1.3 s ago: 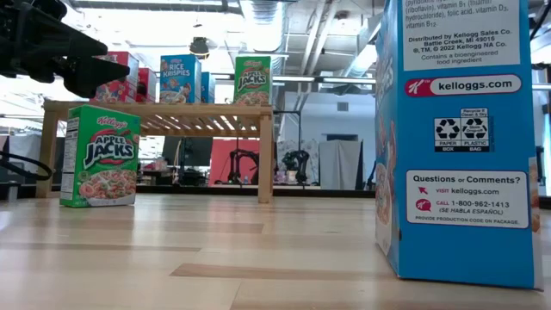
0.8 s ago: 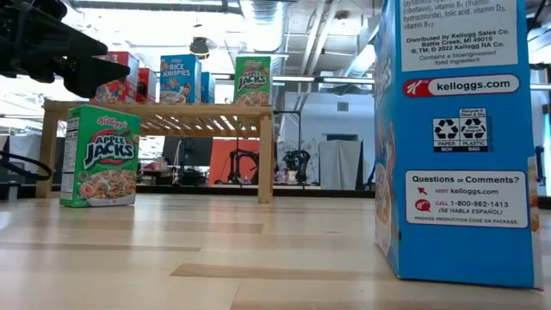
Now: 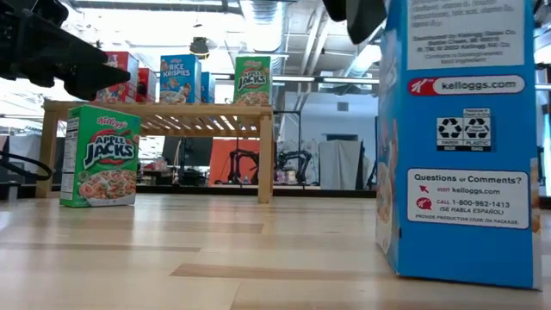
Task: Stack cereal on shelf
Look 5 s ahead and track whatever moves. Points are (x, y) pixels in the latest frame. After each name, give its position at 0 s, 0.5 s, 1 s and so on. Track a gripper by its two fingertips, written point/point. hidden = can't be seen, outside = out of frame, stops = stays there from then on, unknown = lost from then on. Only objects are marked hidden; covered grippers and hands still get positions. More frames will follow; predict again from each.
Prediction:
blue Rice Krispies box: (457, 130) (433, 127) (408, 123) (372, 112) (291, 72) (222, 35) (209, 18) (214, 20) (224, 39) (223, 54) (222, 68)
robot's right gripper: outside/(354, 40) (486, 11)/(368, 46) (464, 16)/(370, 43) (404, 20)/(346, 46) outside/(286, 18) outside/(247, 2) outside outside/(242, 5) (243, 22)/(251, 34) (245, 40)/(253, 50) (241, 47)/(249, 56)

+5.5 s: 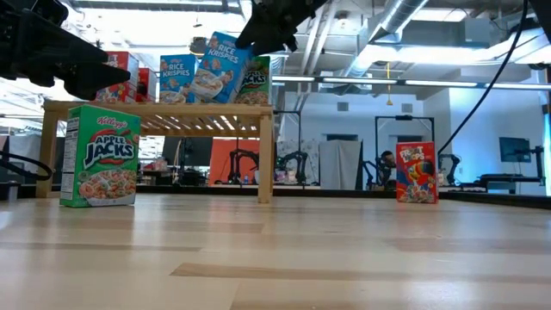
blue Rice Krispies box: (221, 69) (210, 70) stops
robot's right gripper: (238, 45)/(248, 56) (237, 43)/(248, 56) (245, 33)/(256, 48) (283, 9)/(289, 30) (302, 2)/(310, 27) (261, 27)/(272, 48) (228, 41)/(243, 58) (225, 54)/(242, 69) (228, 61)/(245, 75) (236, 27)/(251, 47) outside

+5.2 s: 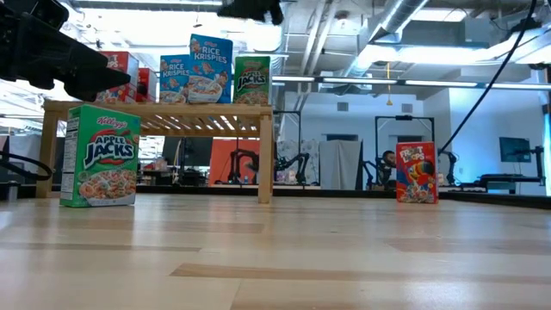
robot's right gripper: outside/(220, 11) (227, 5)/(243, 28) (226, 42)/(243, 57) (230, 55)/(246, 69) (223, 62)/(240, 75) (212, 66)/(230, 80) (214, 71)/(233, 86) (216, 76)/(235, 92) (205, 58)/(223, 76) (174, 63)/(194, 79) (177, 60)/(198, 76)

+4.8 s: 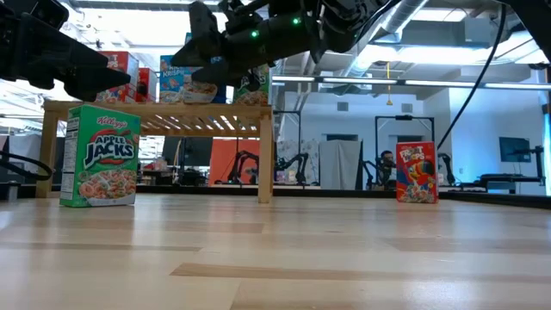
blue Rice Krispies box: (205, 69) (207, 71) (207, 71) (208, 71) (208, 71) (208, 71) (205, 71) (201, 71) (197, 71) (189, 71) (181, 71)
robot's right gripper: (176, 60)/(197, 77) (179, 58)/(200, 75) (178, 56)/(198, 73) (202, 61)/(223, 75) (230, 70)/(249, 82) (229, 64)/(246, 77) (214, 69)/(232, 83) (206, 64)/(224, 77) (205, 57)/(222, 71) (202, 50)/(219, 65) (180, 60)/(200, 75)

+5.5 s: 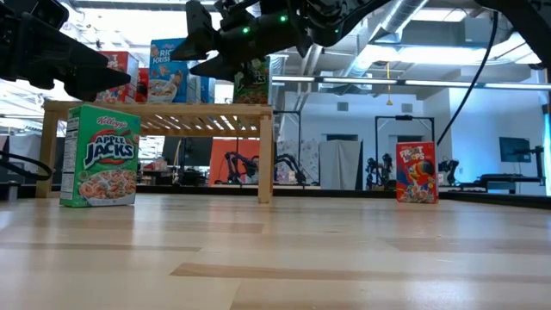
robot's right gripper: (175, 54)/(195, 71) (195, 46)/(213, 62) (242, 24)/(253, 37) (301, 15)/(307, 28) (357, 45)/(366, 55) (393, 87)/(404, 93) (399, 95)/(411, 100) (411, 127)/(425, 128) (407, 138)/(419, 138) (410, 140)/(426, 141) (410, 153)/(427, 153)

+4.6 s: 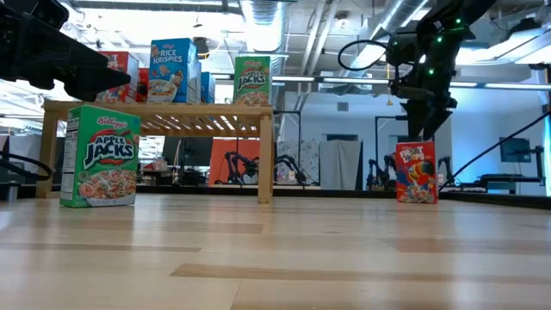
red Froot Loops box: (417, 172) (417, 172) (418, 172) (415, 162) (393, 137) (353, 124) (307, 129) (261, 134) (255, 143) (259, 152) (262, 158)
robot's right gripper: (408, 141)/(424, 142) (410, 157)/(427, 157) (413, 158)/(424, 158) (416, 148)/(427, 150) (396, 111)/(407, 120) (347, 89)/(358, 101) (276, 80)/(287, 94) (266, 104)/(275, 115) (266, 111)/(275, 123) (275, 49)/(281, 61) outside/(345, 11)

